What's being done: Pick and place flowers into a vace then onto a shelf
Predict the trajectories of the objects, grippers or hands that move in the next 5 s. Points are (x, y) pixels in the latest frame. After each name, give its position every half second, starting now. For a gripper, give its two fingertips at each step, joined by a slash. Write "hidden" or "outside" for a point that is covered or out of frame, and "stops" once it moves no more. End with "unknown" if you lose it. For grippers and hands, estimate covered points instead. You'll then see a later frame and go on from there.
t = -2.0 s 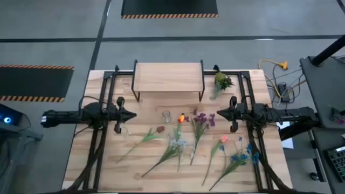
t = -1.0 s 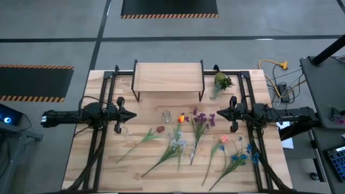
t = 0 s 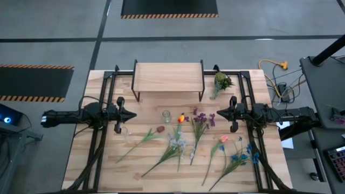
robot's right gripper: (217, 112)/(217, 112) (217, 112)/(217, 112) (217, 112)/(217, 112) (217, 112)/(217, 112) (221, 114)/(221, 113) (218, 107)/(218, 102) (205, 105)/(207, 101) (200, 119)/(203, 116) (196, 130)/(202, 128) (198, 139)/(203, 138) (196, 137)/(202, 136)

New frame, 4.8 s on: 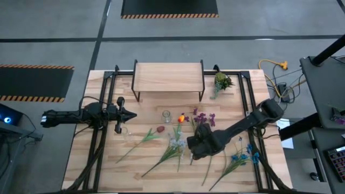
purple flower bunch: (200, 128) (200, 128) (201, 128) (198, 128) (196, 123) (193, 118) (191, 115) (175, 108) (160, 100) (154, 94) (157, 95)
robot's right gripper: (196, 137)/(202, 136) (196, 136)/(201, 136) (197, 136)/(201, 136) (199, 136)/(199, 136) (198, 132)/(198, 132) (195, 125)/(196, 125) (194, 122)/(195, 122) (182, 115)/(182, 114) (168, 104)/(169, 103) (161, 98)/(161, 98) (163, 97)/(163, 97)

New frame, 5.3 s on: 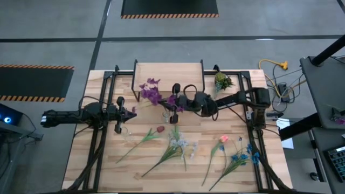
robot's right gripper: (158, 99)/(158, 99) (156, 100)/(156, 99) (156, 101)/(157, 101) (157, 105)/(157, 105) (157, 106)/(157, 106) (157, 108)/(158, 103) (157, 110)/(158, 102) (166, 110)/(168, 102) (174, 116)/(176, 107) (179, 121)/(183, 115) (183, 129)/(188, 125)

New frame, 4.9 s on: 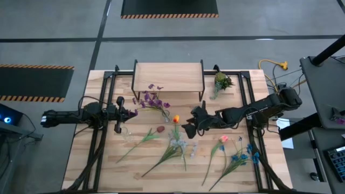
robot's right gripper: (182, 126)/(186, 122) (186, 137)/(191, 134) (187, 149)/(193, 146) (199, 158)/(208, 157) (207, 158)/(216, 158) (208, 158)/(216, 158) (208, 158)/(216, 158) (210, 161)/(213, 160) stops

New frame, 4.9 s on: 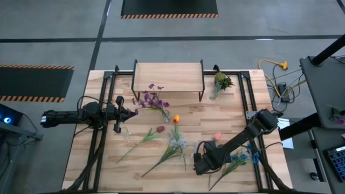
pink tulip: (213, 153) (211, 148) (202, 136) (195, 125) (192, 109) (188, 103) (189, 102) (189, 101) (187, 101) (185, 101) (177, 104)
robot's right gripper: (212, 161)/(212, 161) (209, 156)/(209, 156) (201, 144)/(201, 144) (194, 133)/(194, 133) (192, 114)/(192, 114) (191, 113)/(191, 113) (190, 113)/(190, 113) (189, 109)/(189, 109) (184, 104)/(184, 104) (181, 107)/(181, 107) (171, 108)/(171, 108)

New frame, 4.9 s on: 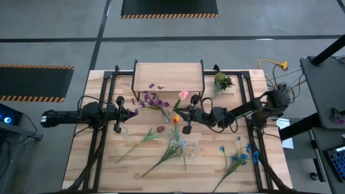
pink tulip: (178, 104) (171, 102) (168, 103) (168, 102) (168, 100) (169, 99) (172, 99) stops
robot's right gripper: (173, 108)/(173, 108) (168, 106)/(168, 106) (166, 107)/(166, 107) (164, 106)/(164, 106) (164, 107)/(165, 107) (164, 110)/(166, 104) (171, 112)/(175, 104) (174, 124)/(176, 116) (181, 138)/(183, 131) (189, 142)/(195, 139) (204, 162)/(212, 161)

